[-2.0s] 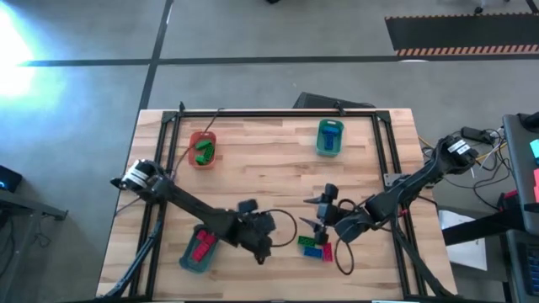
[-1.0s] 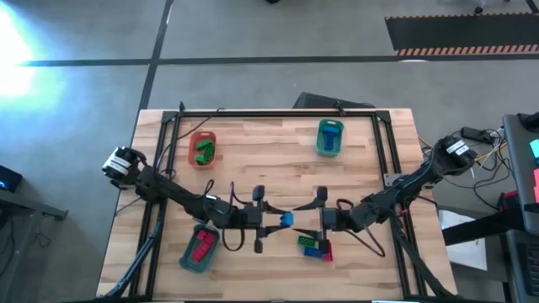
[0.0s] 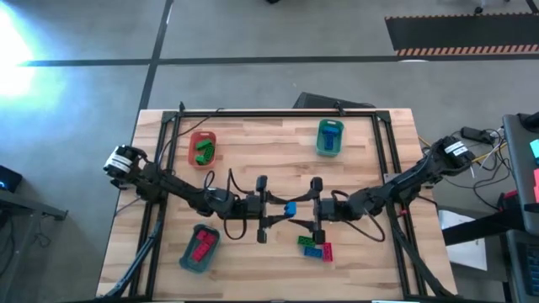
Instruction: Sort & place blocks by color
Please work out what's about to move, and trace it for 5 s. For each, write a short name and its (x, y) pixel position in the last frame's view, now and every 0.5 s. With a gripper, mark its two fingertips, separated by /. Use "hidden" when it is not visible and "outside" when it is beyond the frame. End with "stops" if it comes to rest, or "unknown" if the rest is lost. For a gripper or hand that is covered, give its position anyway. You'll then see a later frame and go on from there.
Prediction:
blue block: (290, 209) (290, 209) (294, 199) (312, 160) hidden hidden (331, 133) stops
green block: (307, 242) (307, 242) (307, 242) (307, 242) (307, 242) (307, 242) (307, 242) (307, 242) (307, 242) (308, 234) (308, 226)
robot's left gripper: (293, 204)/(293, 213) (293, 203)/(293, 213) (285, 194)/(286, 211) (266, 181)/(270, 197) (268, 183)/(271, 198) (268, 184)/(271, 199) (266, 185)/(269, 200) (269, 188)/(272, 203) stops
robot's right gripper: (288, 219)/(287, 201) (287, 213)/(287, 205) (287, 209)/(288, 201) (313, 159)/(318, 155) (327, 136)/(333, 134) (324, 137)/(334, 133) (309, 153)/(318, 145) (308, 219)/(311, 207) (304, 239)/(306, 227) (306, 224)/(309, 211) (310, 231)/(313, 216)

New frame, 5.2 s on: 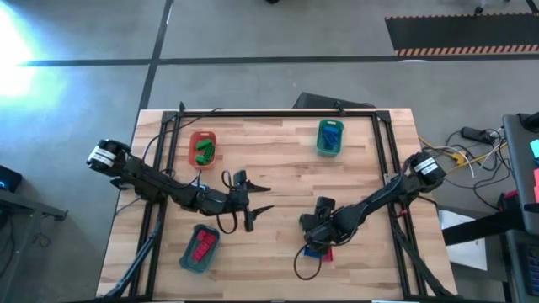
green block: (307, 224) (307, 216) (307, 213) (307, 213) (307, 212) (305, 209) (294, 210) (287, 211) (285, 208) (285, 204) (284, 204)
robot's left gripper: (271, 190)/(274, 205) (271, 190)/(274, 205) (271, 190)/(274, 205) (271, 191)/(274, 205) (271, 190)/(274, 205) (271, 190)/(274, 205) (275, 199)/(275, 215) (277, 195)/(278, 212) (282, 200)/(281, 216) (284, 199)/(283, 215) (286, 198)/(285, 209)
robot's right gripper: (311, 233)/(314, 217) (310, 230)/(312, 218) (312, 218)/(317, 204) (303, 218)/(312, 204) (306, 218)/(314, 205) (308, 213)/(311, 208) (294, 215)/(296, 208) (287, 215)/(287, 207) (286, 214)/(286, 206) (285, 209)/(286, 201) (284, 208)/(285, 201)

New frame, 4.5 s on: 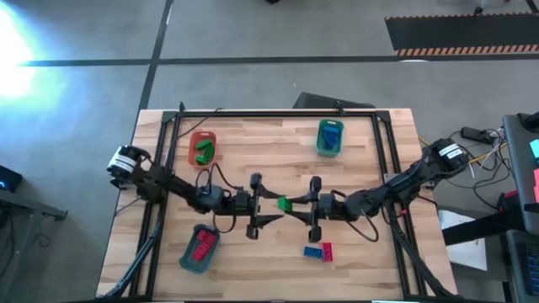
green block: (285, 204) (284, 204) (284, 204) (263, 177) hidden hidden hidden hidden (197, 140) stops
robot's left gripper: (284, 199)/(283, 215) (286, 198)/(285, 209) (286, 198)/(286, 207) (269, 172)/(272, 179) (207, 136)/(214, 139) (200, 131)/(208, 134) (209, 138)/(218, 142) (233, 155)/(240, 162) (241, 160)/(248, 168) stops
robot's right gripper: (285, 209)/(286, 201) (284, 208)/(285, 201) (284, 211)/(285, 198) (295, 197)/(301, 180) (299, 193)/(306, 178) (299, 193)/(305, 179) (299, 213)/(302, 200) (312, 225)/(317, 212) (315, 257)/(316, 239) (314, 262)/(315, 245) (311, 258)/(312, 249)

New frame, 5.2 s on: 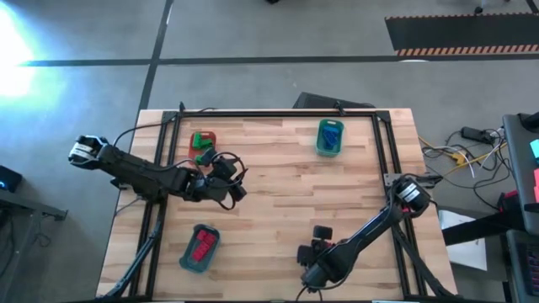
robot's right gripper: (311, 257)/(312, 250) (305, 213)/(307, 207) (330, 141)/(334, 136) (327, 133)/(331, 128) (327, 132)/(333, 124) (324, 130)/(330, 123) (308, 173)/(314, 167) (321, 241)/(329, 236) (320, 267)/(333, 260) (319, 263)/(335, 255) (320, 263)/(336, 255)

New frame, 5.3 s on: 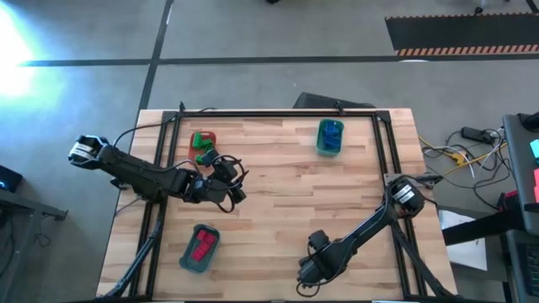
red block: hidden hidden hidden (294, 222) (276, 228) (274, 217) (274, 215) (274, 215) (274, 215) (273, 212) (244, 226)
robot's left gripper: (242, 161)/(248, 170) (244, 161)/(251, 170) (251, 174)/(257, 185) (252, 200)/(254, 213) (253, 204)/(254, 218) (255, 207)/(256, 221) (265, 209)/(267, 223) (272, 203)/(275, 227) (276, 205)/(278, 226) (276, 206)/(277, 215) (267, 208)/(269, 216)
robot's right gripper: (321, 261)/(333, 255) (320, 254)/(325, 250) (302, 230)/(306, 224) (298, 225)/(301, 218) (280, 228)/(280, 220) (273, 222)/(273, 214) (273, 219)/(272, 211) (273, 220)/(272, 211) (273, 220)/(272, 211) (273, 222)/(272, 208) (284, 222)/(282, 203)

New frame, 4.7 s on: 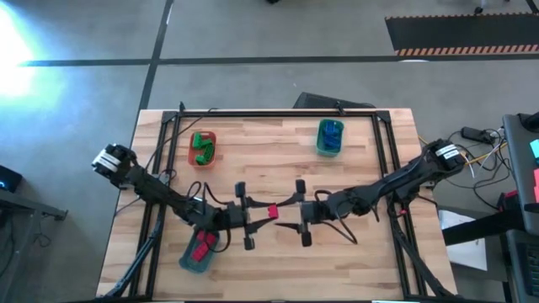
red block: (273, 211) (224, 236) (201, 248) (196, 250) stops
robot's left gripper: (275, 206)/(277, 215) (244, 206)/(247, 213) (198, 237)/(203, 242) (196, 238)/(204, 247) (246, 241)/(244, 255) (254, 199)/(253, 202) (229, 187)/(229, 187) (215, 186)/(215, 186) stops
robot's right gripper: (274, 223)/(273, 208) (292, 221)/(291, 201) (292, 221)/(291, 202) (292, 220)/(291, 203) (290, 221)/(288, 203) (286, 201)/(286, 184) (307, 185)/(308, 169) (328, 179)/(330, 164) (339, 174)/(341, 159) (344, 170)/(348, 156) (344, 167)/(348, 154)

